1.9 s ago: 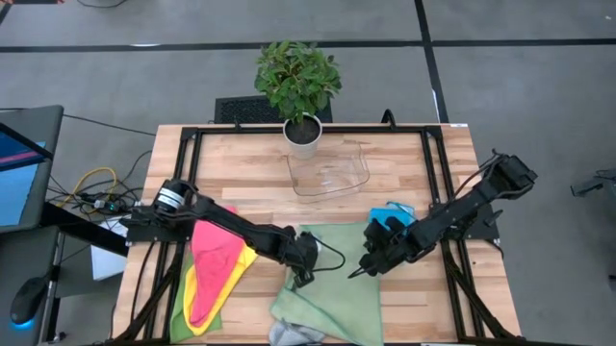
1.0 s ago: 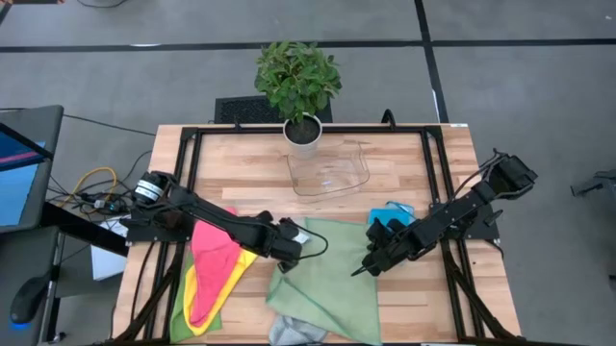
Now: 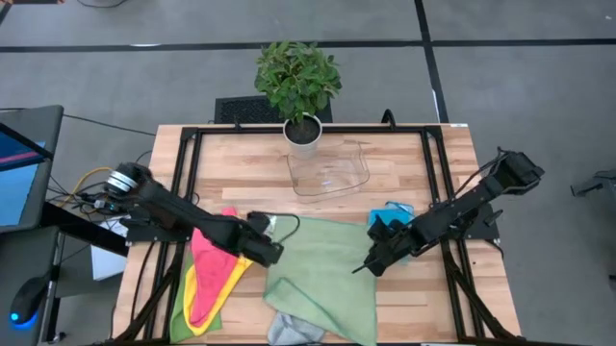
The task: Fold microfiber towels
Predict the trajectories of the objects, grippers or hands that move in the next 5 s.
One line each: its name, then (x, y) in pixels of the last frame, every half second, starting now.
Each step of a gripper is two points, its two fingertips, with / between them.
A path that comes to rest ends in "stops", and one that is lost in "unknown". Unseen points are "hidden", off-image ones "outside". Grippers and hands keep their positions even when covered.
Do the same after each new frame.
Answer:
robot's left gripper: (264, 239)/(267, 241) (268, 209)/(276, 216) (285, 210)/(290, 217) (279, 208)/(283, 218) (278, 213)/(280, 221) (278, 218)/(278, 218) (269, 202)/(272, 213) (280, 261)/(278, 275) (288, 278)/(284, 293) (287, 275)/(283, 289) (286, 278)/(283, 287)
robot's right gripper: (370, 252)/(371, 250) (381, 238)/(385, 232) (383, 236)/(388, 227) (382, 238)/(388, 227) (382, 239)/(387, 228) (376, 245)/(379, 234) (381, 275)/(383, 264) (380, 335)/(379, 321) outside/(374, 335) stops

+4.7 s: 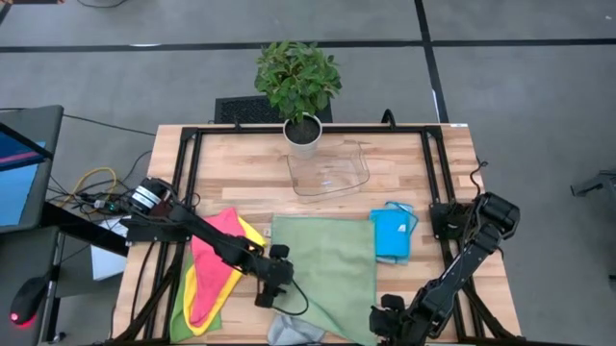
robot's left gripper: (287, 279)/(284, 292) (284, 278)/(282, 286) (285, 277)/(284, 284) (286, 275)/(285, 283) (282, 281)/(281, 289) (278, 282)/(278, 282) stops

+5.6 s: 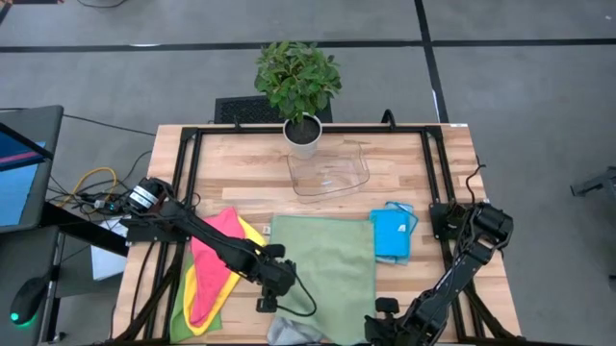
light green microfiber towel: (322, 275) (322, 275) (322, 275) (322, 275) (322, 274) (322, 270) (321, 260) (320, 252) (320, 248) stops
robot's left gripper: (283, 282)/(282, 289) (298, 284)/(293, 298) (294, 288)/(288, 301) (288, 291)/(286, 297) (283, 291)/(282, 291) (275, 286)/(275, 286) (272, 254)/(272, 254) (273, 224)/(273, 224) (275, 216)/(275, 216) stops
robot's right gripper: (373, 342)/(373, 342) (373, 342)/(373, 342) (374, 343)/(374, 342) (373, 343)/(373, 342) (374, 343)/(374, 343) (376, 326)/(376, 326) (381, 267)/(381, 267) (375, 236)/(375, 236) (371, 227)/(371, 227) (371, 224)/(371, 224) (377, 229)/(377, 229)

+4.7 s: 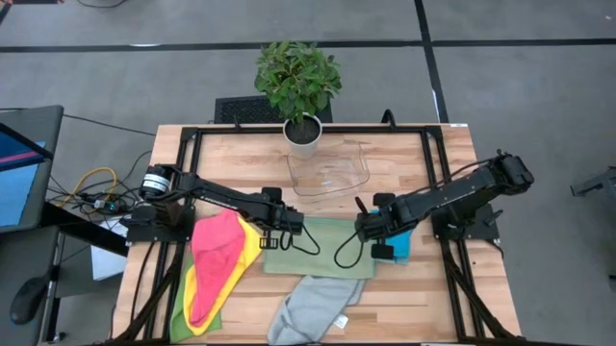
robot's left gripper: (273, 219)/(273, 219) (274, 216)/(274, 216) (279, 214)/(279, 214) (278, 213)/(278, 216) (278, 202)/(281, 215) (300, 219)/(304, 231) (296, 222)/(301, 233) (308, 245)/(312, 255) stops
robot's right gripper: (375, 229)/(375, 229) (375, 228)/(375, 227) (377, 223)/(377, 223) (373, 220)/(374, 216) (359, 234)/(361, 226) (371, 293)/(370, 283) (372, 290)/(372, 278) (371, 287)/(371, 275) (373, 282)/(374, 269) (372, 282)/(372, 272) (378, 280)/(378, 274)

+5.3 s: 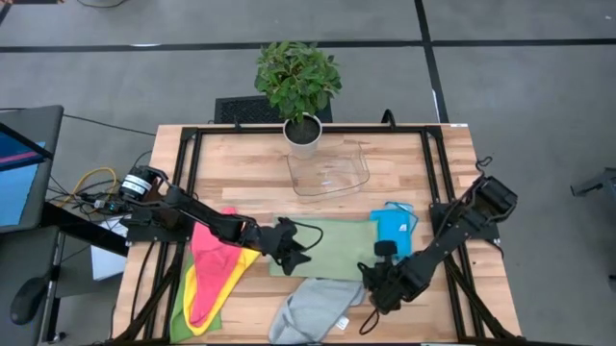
light green microfiber towel: (323, 248) (319, 249) (309, 249) (307, 248) stops
robot's left gripper: (307, 251)/(311, 259) (306, 254)/(310, 262) (306, 256)/(309, 264) (306, 256)/(309, 264) (306, 256)/(309, 264) (305, 262)/(308, 269) (287, 255)/(290, 264) (277, 262)/(282, 271) (268, 267)/(272, 279) (273, 255)/(277, 266) (269, 262)/(272, 270)
robot's right gripper: (376, 274)/(376, 272) (345, 271)/(345, 269) (327, 273)/(327, 271) (318, 268)/(318, 266) (315, 275)/(315, 271) (312, 270)/(312, 261) (311, 273)/(311, 261) (312, 280)/(312, 271) stops

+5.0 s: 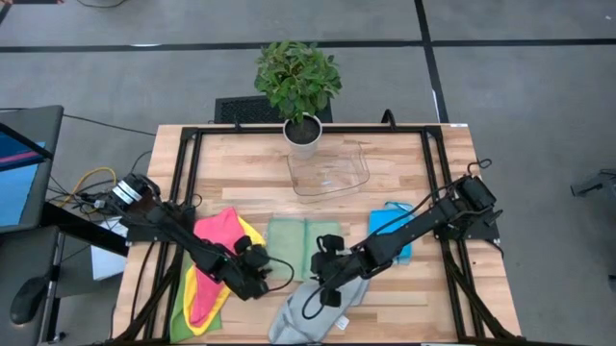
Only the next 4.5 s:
robot's left gripper: (269, 262)/(272, 270) (271, 266)/(274, 274) (268, 267)/(273, 271) (261, 274)/(267, 278) (254, 279)/(262, 283) (257, 276)/(270, 280) (261, 277)/(270, 278) (264, 276)/(268, 276) stops

